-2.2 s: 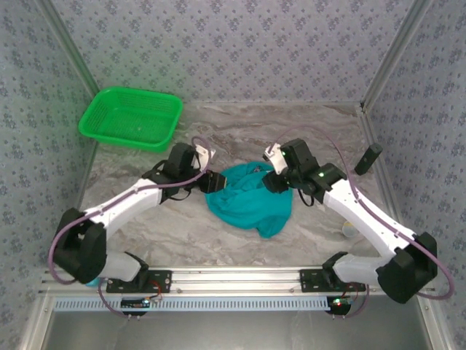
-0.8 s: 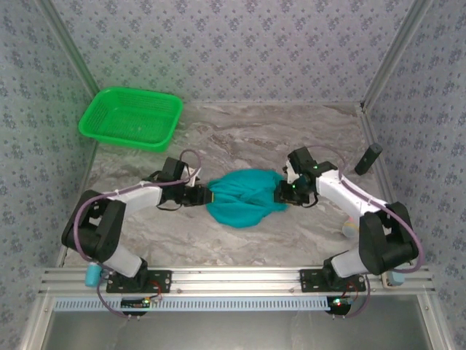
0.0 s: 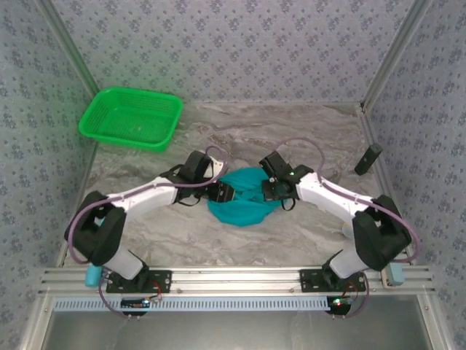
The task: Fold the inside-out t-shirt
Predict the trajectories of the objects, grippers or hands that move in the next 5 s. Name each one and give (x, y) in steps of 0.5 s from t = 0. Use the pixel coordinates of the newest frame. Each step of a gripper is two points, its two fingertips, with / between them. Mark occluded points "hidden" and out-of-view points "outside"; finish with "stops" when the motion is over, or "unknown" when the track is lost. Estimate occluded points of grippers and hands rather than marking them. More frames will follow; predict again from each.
teal t-shirt: (244, 196) (253, 198) (254, 193) (240, 153) (240, 171) (246, 188) (249, 188) (246, 187) (237, 182) (237, 201) (242, 206)
robot's left gripper: (224, 192)/(233, 195) (234, 185)/(242, 187) (233, 185)/(241, 186) (205, 145)/(213, 144) (204, 186)/(211, 186) (213, 196)/(223, 200) (230, 184)/(235, 185) (238, 182)/(239, 182) (226, 166)/(226, 166) (216, 185)/(221, 184) (209, 206)/(216, 204)
robot's right gripper: (270, 193)/(272, 192) (272, 182)/(286, 183) (269, 189)/(270, 189) (251, 127)/(251, 127) (251, 200)/(252, 200) (256, 179)/(260, 179) (266, 176)/(275, 171) (241, 195)/(242, 184) (249, 198)/(249, 197) (256, 227)/(255, 222) (240, 217)/(242, 196)

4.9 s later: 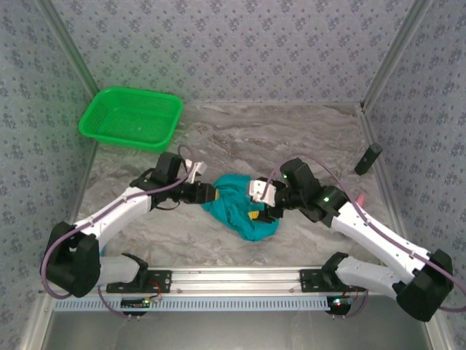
teal t-shirt: (242, 206) (242, 206) (254, 191) (259, 189) (260, 192) (262, 193) (258, 192) (257, 191) (256, 191) (254, 177) (255, 118)
robot's left gripper: (212, 196)/(218, 196) (213, 212)/(221, 209) (226, 183)/(230, 182) (221, 169)/(228, 168) (241, 198)/(258, 210) (250, 190)/(255, 192) (241, 187)/(241, 187) (237, 184)/(238, 184) (238, 186)/(238, 186) (235, 177)/(236, 177) (236, 72)/(236, 72)
robot's right gripper: (250, 213)/(252, 192) (234, 227)/(235, 212) (251, 184)/(251, 183) (265, 172)/(265, 172) (258, 169)/(258, 168) (254, 174)/(254, 174) (251, 200)/(268, 180) (274, 205)/(292, 205) (268, 208)/(281, 210) (276, 203)/(277, 203) (295, 91)/(296, 91)

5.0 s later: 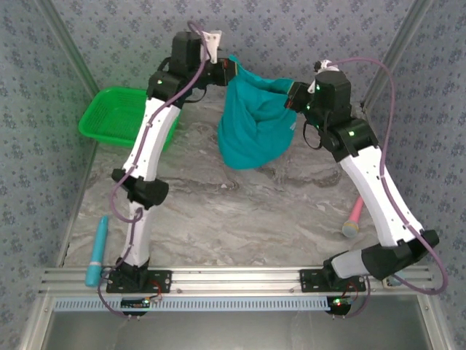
teal t-shirt: (255, 118) (279, 169) (251, 170) (258, 127) (270, 142) (254, 158) (245, 100) (247, 135) (248, 147) (248, 147) (251, 183)
robot's left gripper: (235, 68)/(235, 68) (230, 137)/(232, 138) (219, 104)/(220, 104) (216, 82)/(217, 83) (225, 110)/(225, 110) (219, 82)/(219, 82) (207, 49)/(207, 49) (204, 178)/(214, 182) (208, 181)/(221, 184) (201, 169)/(213, 169) (223, 182)/(234, 185)
robot's right gripper: (294, 88)/(294, 88) (303, 123)/(303, 123) (300, 106)/(300, 106) (312, 92)/(312, 92) (309, 99)/(310, 99) (301, 78)/(302, 78) (288, 47)/(288, 47) (275, 178)/(284, 178) (258, 175)/(274, 174) (231, 183)/(238, 181) (247, 212)/(257, 211)

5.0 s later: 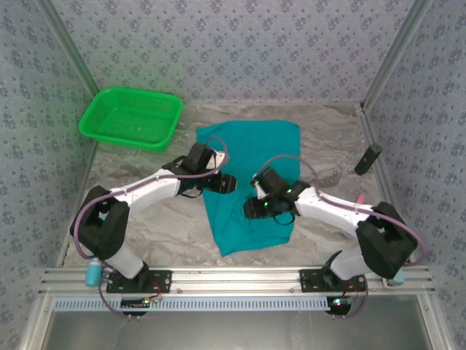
teal t-shirt: (251, 183) (251, 183) (255, 190) (253, 194) stops
robot's left gripper: (222, 182)/(234, 185) (232, 193)/(243, 199) (246, 195)/(246, 195) (237, 197)/(237, 198) (230, 196)/(233, 197) (231, 197)/(233, 197) (231, 195)/(235, 197) (224, 186)/(231, 190) (226, 189)/(234, 193) (237, 182)/(238, 182) (235, 180)/(236, 180)
robot's right gripper: (247, 213)/(256, 212) (252, 191)/(257, 191) (267, 197)/(267, 197) (266, 191)/(268, 191) (266, 189)/(277, 187) (247, 202)/(256, 201) (248, 196)/(248, 196) (236, 178)/(242, 179) (246, 188)/(252, 189) (238, 194)/(246, 194) (233, 199)/(234, 199)

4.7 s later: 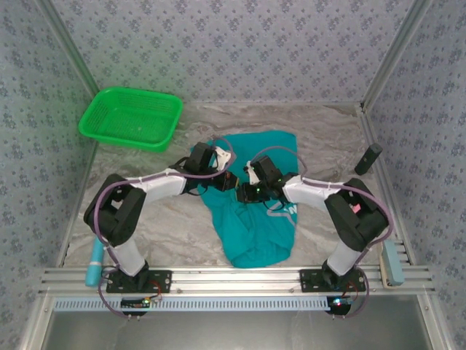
robot's left gripper: (237, 182)/(238, 182) (236, 180)/(237, 181) (228, 186)/(233, 187) (223, 187)/(228, 188) (219, 190)/(225, 190) (219, 201)/(227, 202) (221, 202)/(232, 208) (227, 203)/(232, 207) (234, 193)/(235, 194) (233, 194)/(235, 195) (224, 198)/(226, 199)
robot's right gripper: (238, 197)/(243, 197) (218, 214)/(221, 211) (233, 203)/(241, 198) (226, 213)/(233, 209) (214, 243)/(220, 234) (229, 215)/(236, 208) (251, 204)/(263, 199) (270, 191)/(283, 190) (240, 209)/(251, 201) (226, 214)/(236, 209) (212, 227)/(218, 220)

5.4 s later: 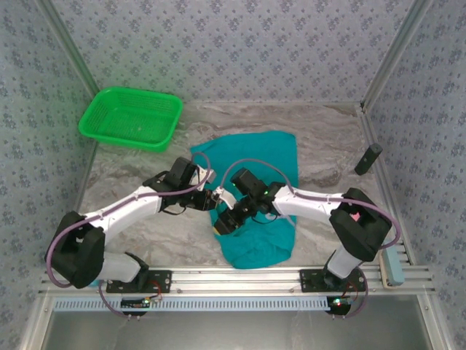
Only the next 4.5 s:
robot's left gripper: (216, 203)/(218, 204) (224, 190)/(226, 191) (228, 189)/(229, 190) (228, 190)/(230, 190) (228, 190)/(230, 190) (225, 188)/(226, 188) (223, 190)/(224, 190) (217, 195)/(222, 196) (202, 217)/(209, 215) (205, 218)/(212, 216)
robot's right gripper: (213, 233)/(218, 227) (213, 244)/(217, 235) (231, 227)/(233, 212) (225, 235)/(223, 221) (220, 231)/(220, 229) (225, 228)/(225, 228) (220, 254)/(214, 245) (230, 234)/(227, 225) (220, 242)/(217, 234) (221, 246)/(219, 241)

